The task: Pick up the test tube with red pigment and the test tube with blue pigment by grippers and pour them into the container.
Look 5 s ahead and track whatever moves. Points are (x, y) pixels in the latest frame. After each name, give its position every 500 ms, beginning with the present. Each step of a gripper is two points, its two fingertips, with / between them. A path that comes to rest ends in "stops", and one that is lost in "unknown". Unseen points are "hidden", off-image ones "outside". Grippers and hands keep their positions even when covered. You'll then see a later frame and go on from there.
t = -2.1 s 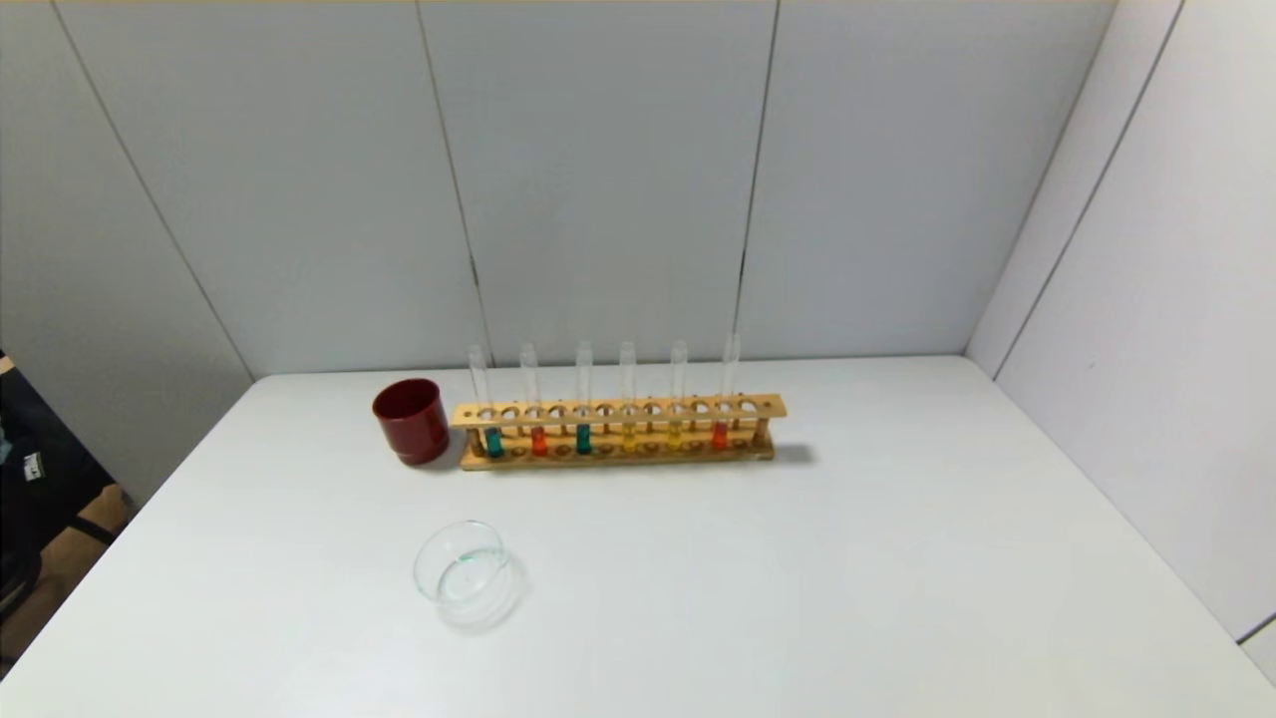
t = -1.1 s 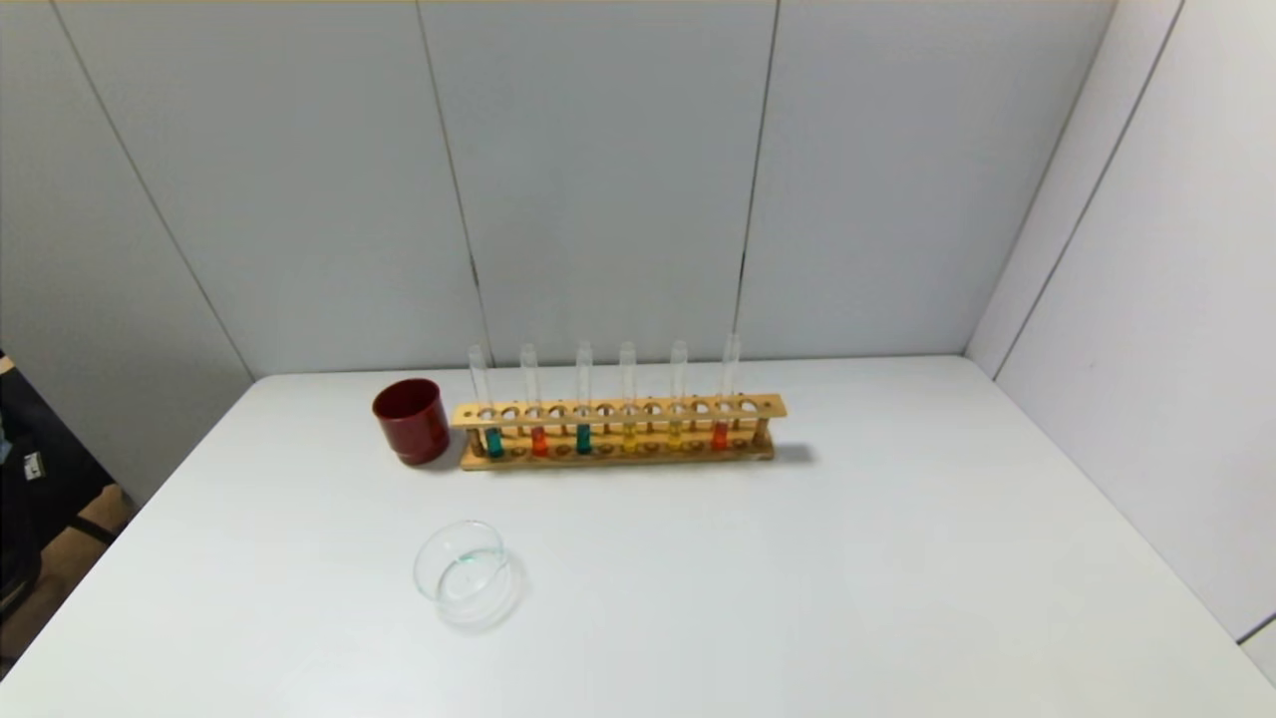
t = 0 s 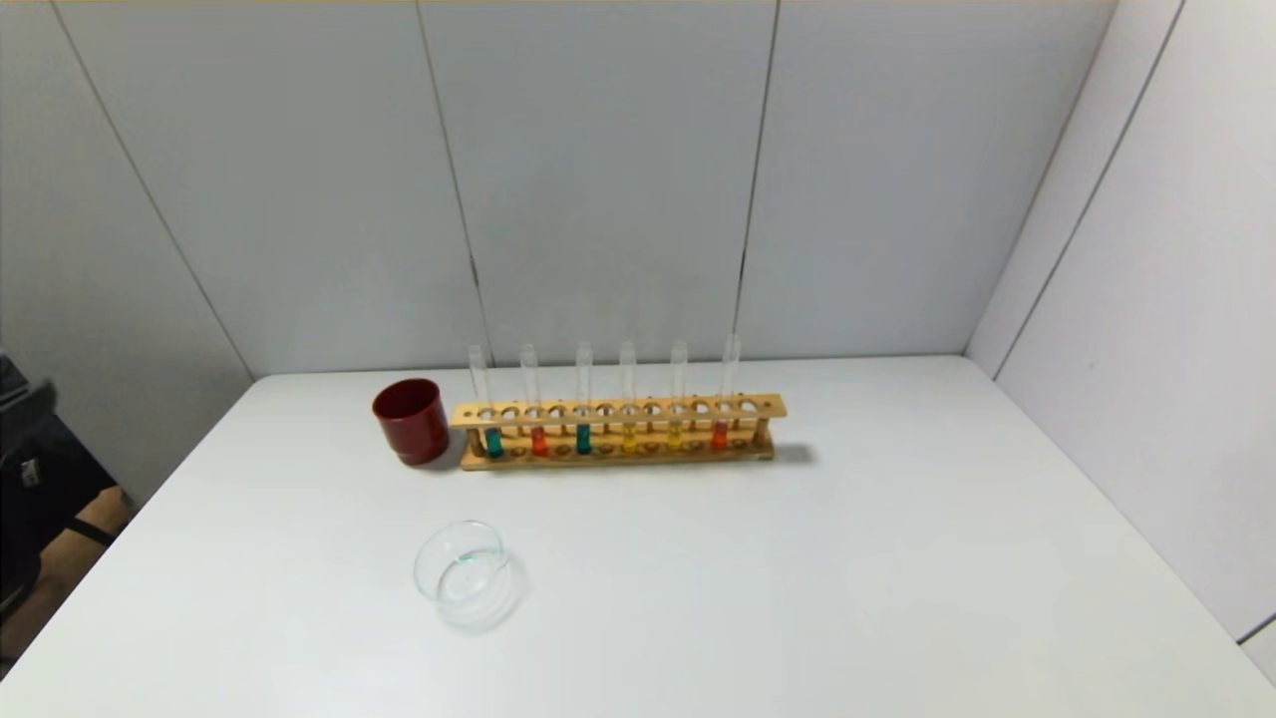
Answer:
test tube with blue pigment: (484, 401) (484, 401) (484, 401) (484, 401) (484, 401) (484, 401) (484, 401) (484, 397) (481, 378) (479, 359) (458, 337)
robot's left gripper: outside/(70, 388) (151, 274)/(275, 289) (303, 293)/(397, 298) (379, 342)/(459, 345) (428, 374)/(502, 379) (441, 379)/(512, 384) (450, 386)/(518, 392) (476, 392)/(502, 394) (487, 392)/(497, 393) (482, 348)/(493, 350) (467, 313)/(478, 316)

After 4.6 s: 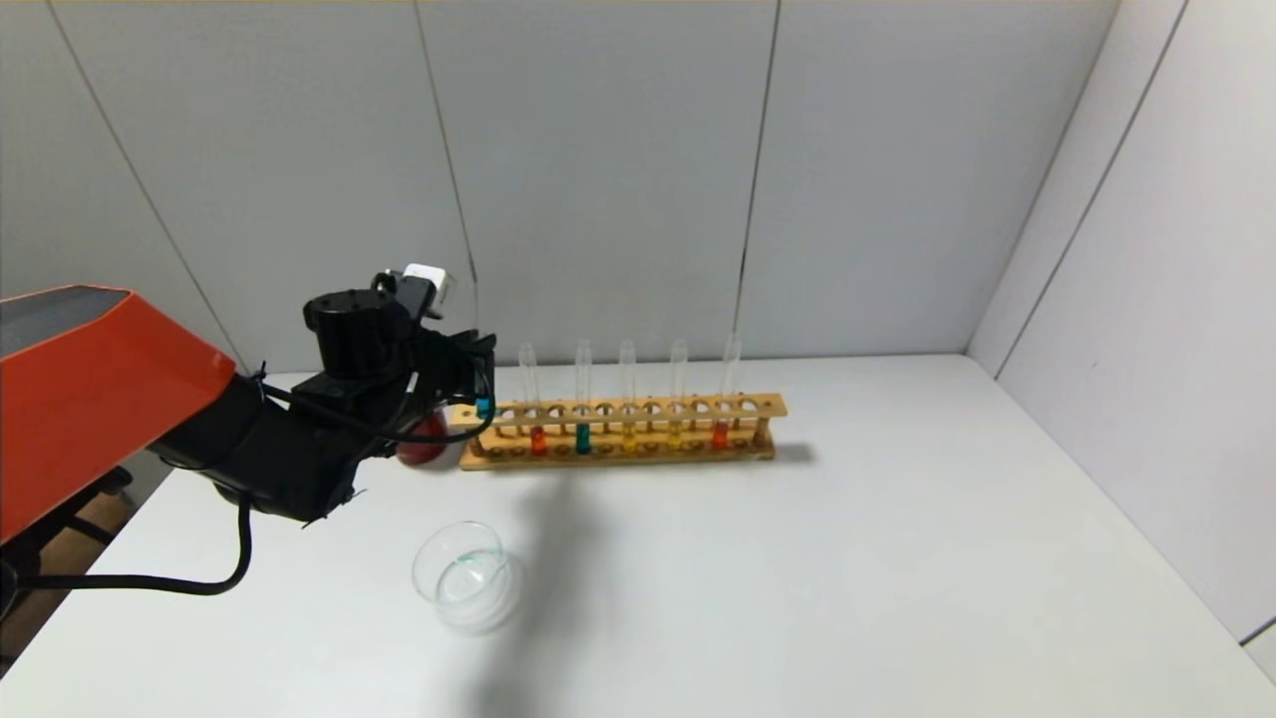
test tube with blue pigment: (478, 355) (450, 334) (409, 323) (366, 366) (321, 444) (332, 409) (352, 404) (372, 424) (410, 439) (421, 422) (420, 390)
robot's left gripper: (480, 338)/(491, 340) (462, 305)/(473, 308) (421, 286)/(434, 288) (354, 350)/(369, 353) (320, 436)/(335, 439) (328, 391)/(343, 397) (341, 387)/(353, 398) (370, 395)/(378, 410) (423, 439)/(427, 457) (435, 413)/(440, 430) (428, 382)/(433, 397)

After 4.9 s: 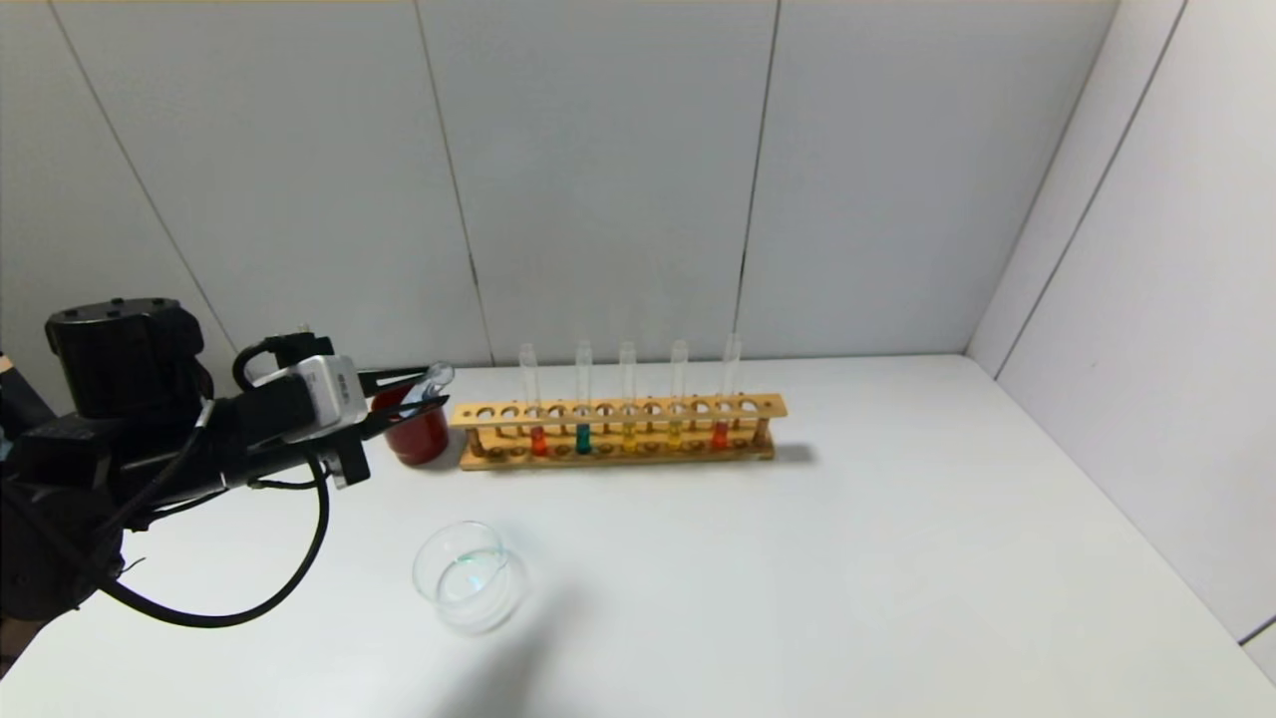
test tube with blue pigment: (423, 391) (405, 384) (391, 382) (389, 391) (393, 398) (394, 408) stops
robot's left gripper: (433, 384)/(438, 399) (405, 366)/(410, 381) (405, 373)/(409, 388) (396, 392)/(400, 407) (406, 399)/(411, 413) (408, 418)/(412, 432) (404, 407)/(409, 421) (408, 411)/(411, 425) (410, 413)/(413, 426) stops

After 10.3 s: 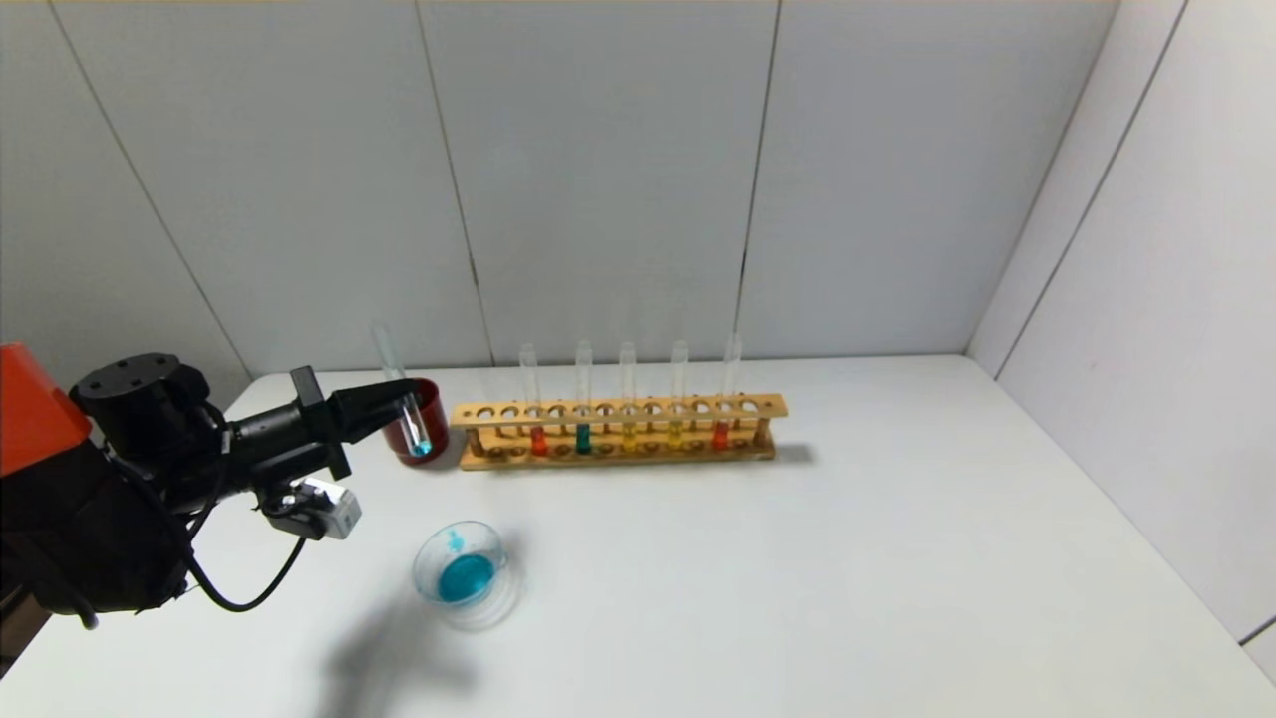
test tube with blue pigment: (403, 389) (406, 389) (409, 385) (411, 376) (413, 369) (415, 369) (414, 366) (406, 372) (392, 371) (379, 341) (366, 311)
robot's left gripper: (413, 393)/(415, 403) (417, 393)/(419, 402) (421, 390)/(423, 398) (421, 378)/(424, 386) (425, 376)/(427, 384) (426, 380)/(428, 387) (425, 374)/(427, 381) (424, 375)/(426, 382) (389, 386)/(390, 397) (349, 295)/(359, 306) (353, 279)/(368, 284)

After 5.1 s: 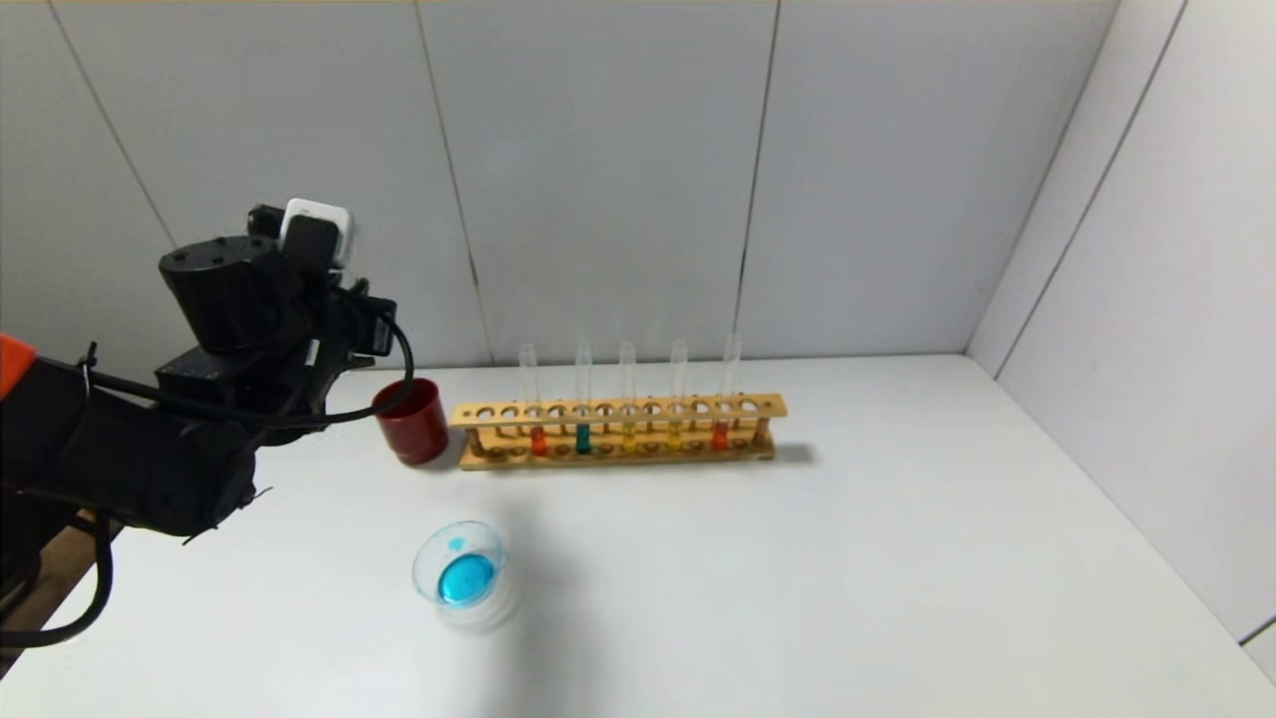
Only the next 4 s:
test tube with blue pigment: (363, 303) (377, 320) (382, 332) (400, 348) (406, 363) (415, 378) stops
robot's left gripper: (349, 285)/(365, 288) (374, 308)/(388, 307) (378, 321)/(391, 320) (394, 330)/(406, 330) (403, 340)/(415, 339) (401, 348)/(423, 348) (373, 346)/(444, 346) (344, 316)/(431, 319) (335, 383)/(429, 391)

